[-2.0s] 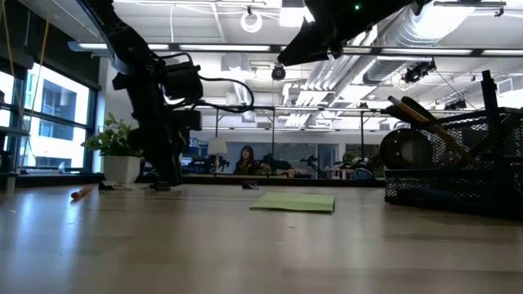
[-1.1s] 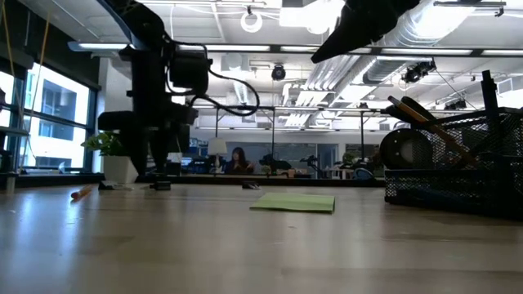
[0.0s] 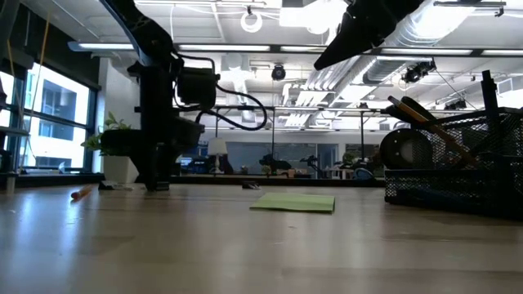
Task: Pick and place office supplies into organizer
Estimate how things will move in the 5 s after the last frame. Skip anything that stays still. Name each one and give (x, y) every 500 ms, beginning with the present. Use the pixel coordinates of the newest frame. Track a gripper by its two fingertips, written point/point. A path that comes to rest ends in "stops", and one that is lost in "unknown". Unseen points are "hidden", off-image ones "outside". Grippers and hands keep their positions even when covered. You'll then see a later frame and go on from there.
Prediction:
black binder clip: (159, 186) (217, 134) (274, 75) (310, 47) (315, 58) (316, 42) (312, 45) (299, 48) stops
robot's left gripper: (163, 187)/(152, 190) (192, 166)/(184, 163) (287, 74)/(281, 68) (321, 31)/(321, 28) (314, 61)/(318, 66) (317, 36)/(321, 44) (316, 34)/(320, 42) (304, 40)/(308, 50) (301, 34)/(305, 44) (293, 38)/(297, 49) (297, 37)/(301, 48)
robot's right gripper: (315, 67)/(315, 68) (312, 60)/(312, 64) (326, 47)/(326, 56) (346, 4)/(349, 14) (333, 34)/(340, 46) (315, 33)/(326, 49) (310, 31)/(322, 45) (294, 52)/(305, 63) (293, 46)/(305, 56) stops

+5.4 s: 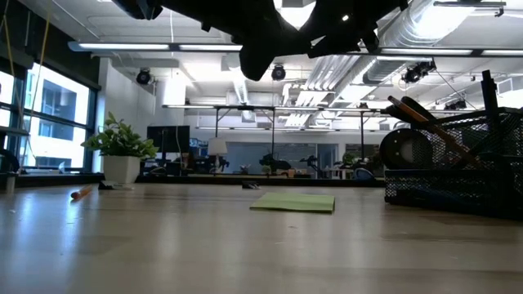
black binder clip: (299, 46) (325, 60) (351, 74) (379, 91) (410, 118) (424, 155) (437, 192) stops
robot's left gripper: (302, 34)/(306, 45) (304, 18)/(308, 30) (289, 26)/(292, 39) (265, 42)/(267, 50) (250, 63)/(244, 63) (238, 85)/(232, 85) (216, 104)/(215, 103) (191, 135)/(190, 135) (163, 115)/(164, 112) (158, 115)/(160, 111) (162, 112)/(164, 109)
robot's right gripper: (293, 46)/(307, 57) (290, 39)/(295, 45) (307, 52)/(309, 54) (372, 89)/(373, 91) (412, 105)/(414, 107) (411, 102)/(414, 108) (340, 61)/(344, 70) (292, 71)/(298, 76) (265, 111)/(272, 115) (245, 155)/(254, 157) (239, 169)/(256, 170)

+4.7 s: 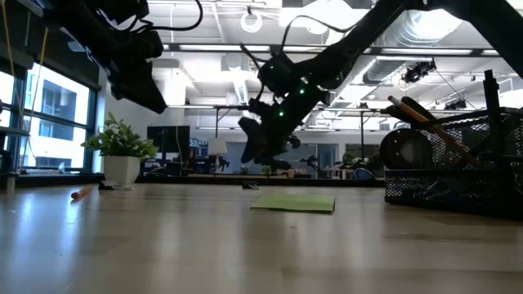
robot's left gripper: (162, 112)/(164, 108) (162, 112)/(164, 109) (178, 81)/(179, 78) (188, 44)/(188, 43) (174, 26)/(175, 25) (195, 48)/(195, 47) (213, 92)/(213, 88) (243, 146)/(247, 144) (246, 169)/(249, 169) (252, 166)/(253, 167) (250, 182)/(252, 183)
robot's right gripper: (242, 161)/(253, 162) (239, 168)/(257, 172) (246, 156)/(264, 158) (240, 166)/(258, 170) (246, 177)/(265, 179) (255, 177)/(271, 176) (282, 112)/(297, 106) (278, 103)/(298, 107) (267, 97)/(288, 105) (268, 60)/(288, 80) (281, 17)/(301, 35)

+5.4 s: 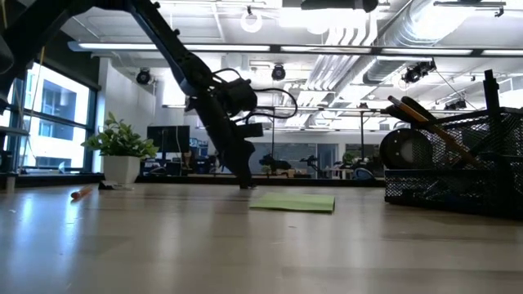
black binder clip: (249, 185) (248, 185) (253, 160) (278, 95) (322, 57) (364, 85) (393, 106) (400, 128) (405, 163) (408, 190) (408, 190)
robot's left gripper: (247, 183)/(249, 185) (247, 182)/(247, 182) (249, 158)/(249, 158) (266, 72)/(266, 72) (319, 54)/(319, 54) (377, 64)/(377, 64) (385, 94)/(385, 94) (398, 111)/(399, 111) (383, 118)/(395, 118) (297, 89)/(298, 89) (188, 142)/(188, 142)
robot's right gripper: outside/(299, 8) outside/(314, 4) (310, 12)/(327, 28) (317, 24)/(334, 39) (388, 53)/(395, 72) (436, 35)/(442, 50) (426, 21)/(433, 38) (418, 15)/(427, 34) (416, 12)/(425, 32) (391, 20)/(401, 39) (301, 29)/(320, 33)

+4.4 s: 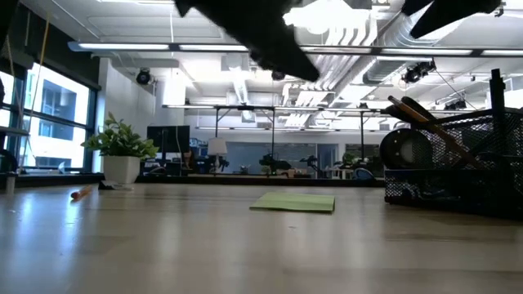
black binder clip: (111, 186) (111, 186) (111, 186) (111, 186) (111, 186) (111, 186) (111, 186) (114, 186) (150, 141) (179, 83) (200, 42)
robot's left gripper: (316, 81)/(319, 80) (203, 140)/(203, 140) (151, 148)/(151, 148) (129, 157)/(124, 157) (111, 161)/(101, 161) (121, 173)/(107, 173) (116, 185)/(100, 186) (112, 187)/(104, 188) (136, 167)/(129, 164) (169, 104)/(158, 88) (195, 75)/(185, 57)
robot's right gripper: (404, 14)/(412, 35) (319, 30)/(337, 37) (252, 45)/(262, 52) (251, 53)/(246, 60) (273, 88)/(262, 95) (282, 102)/(270, 109) (286, 103)/(273, 110) (287, 104)/(274, 111) (280, 99)/(269, 106) (239, 34)/(227, 33) (232, 6)/(223, 5)

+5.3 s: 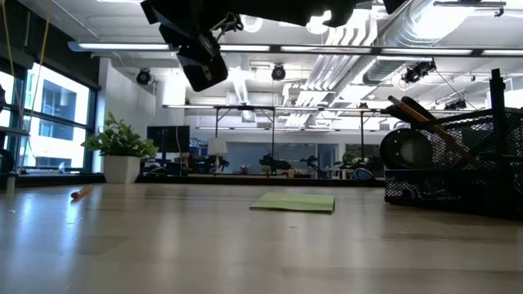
black binder clip: (214, 33) (213, 35) (215, 36) (217, 34) (216, 36) (253, 94) (358, 117) (407, 130) (421, 146) (417, 185) (417, 185)
robot's left gripper: (205, 57)/(195, 35) (201, 68)/(192, 48) (205, 66)/(196, 45) (209, 63)/(199, 42) (209, 65)/(200, 44) (206, 81)/(199, 66) (242, 39)/(238, 29) (264, 47)/(257, 39) (233, 109)/(221, 103) (243, 105)/(234, 101) (230, 94)/(223, 88)
robot's right gripper: (230, 10)/(224, 9) (230, 19)/(225, 16) (232, 27)/(226, 25) (233, 32)/(228, 29) (232, 33)/(231, 33) (252, 73)/(251, 73) (369, 97)/(368, 97) (414, 106)/(414, 106) (427, 111)/(427, 112) (412, 100)/(419, 105) (339, 141)/(343, 141)

